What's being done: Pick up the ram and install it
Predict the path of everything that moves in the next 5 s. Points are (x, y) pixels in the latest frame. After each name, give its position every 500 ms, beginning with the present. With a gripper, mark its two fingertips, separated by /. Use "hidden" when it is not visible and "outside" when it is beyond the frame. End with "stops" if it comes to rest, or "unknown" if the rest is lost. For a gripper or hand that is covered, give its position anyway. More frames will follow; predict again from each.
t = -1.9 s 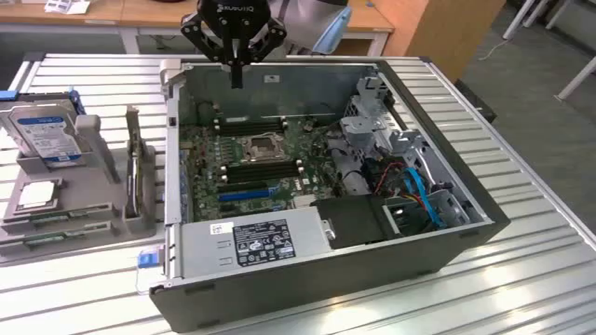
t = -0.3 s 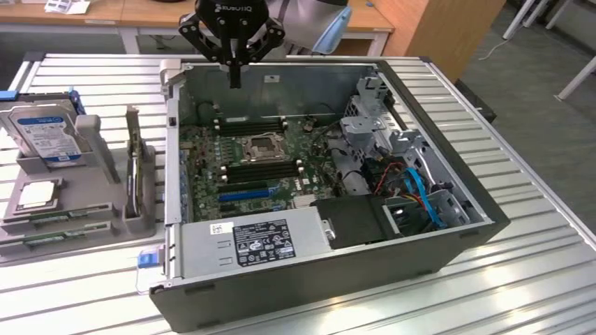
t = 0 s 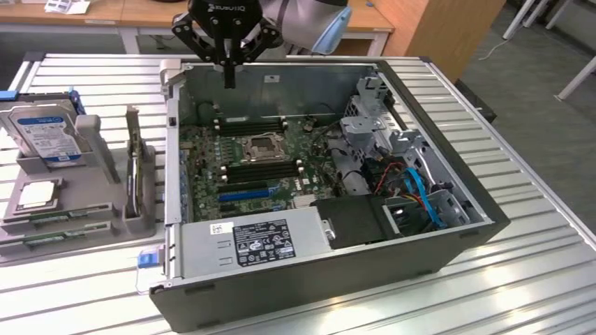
gripper: (231, 85)/(230, 85) (220, 86)/(220, 86) (204, 86)/(204, 86) (187, 86)/(187, 86) (170, 87)/(170, 87) (152, 87)/(151, 87) (133, 88)/(133, 88) (114, 88)/(114, 88) (95, 89)/(94, 89) (74, 90)/(73, 90) (53, 90)/(52, 90)

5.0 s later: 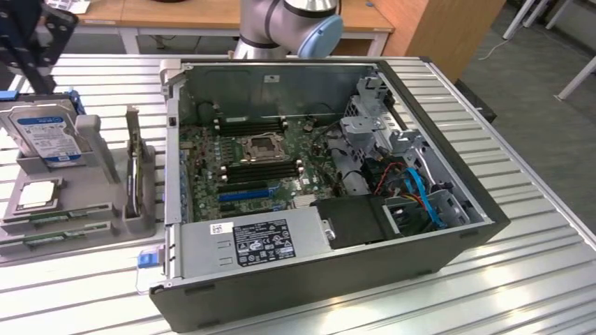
gripper: (53, 90)/(52, 90) (31, 91)/(30, 91) (22, 91)/(21, 91) stops

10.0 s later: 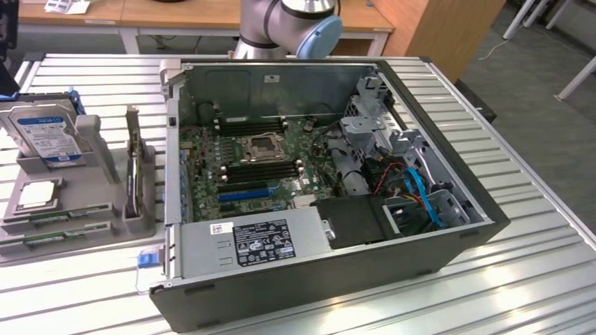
gripper: (11, 92)/(10, 92) (10, 92)/(10, 92) (10, 92)/(9, 93) (9, 92)/(9, 93) (9, 93)/(8, 93) (8, 93)/(8, 93) (7, 95)/(7, 95) (3, 102)/(3, 102) outside outside outside

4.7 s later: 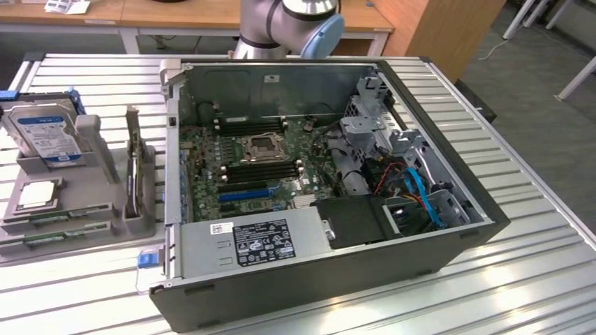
gripper: outside outside outside outside outside (1, 148)/(0, 149) (5, 154)/(5, 154) (9, 159)/(9, 160) (13, 165)/(13, 165) (17, 170)/(17, 170) (20, 174)/(20, 175)

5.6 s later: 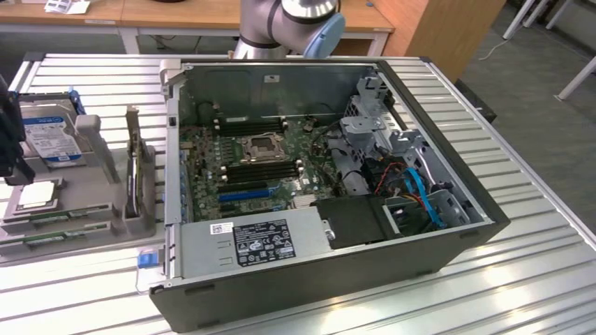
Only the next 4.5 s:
gripper: (25, 180)/(25, 180) (28, 185)/(28, 185) (31, 189)/(31, 189) (35, 193)/(34, 194) (38, 195)/(37, 200) (43, 193)/(38, 209) (46, 197)/(41, 213) (49, 201)/(44, 217) (50, 204)/(45, 219) (48, 211)/(43, 227)

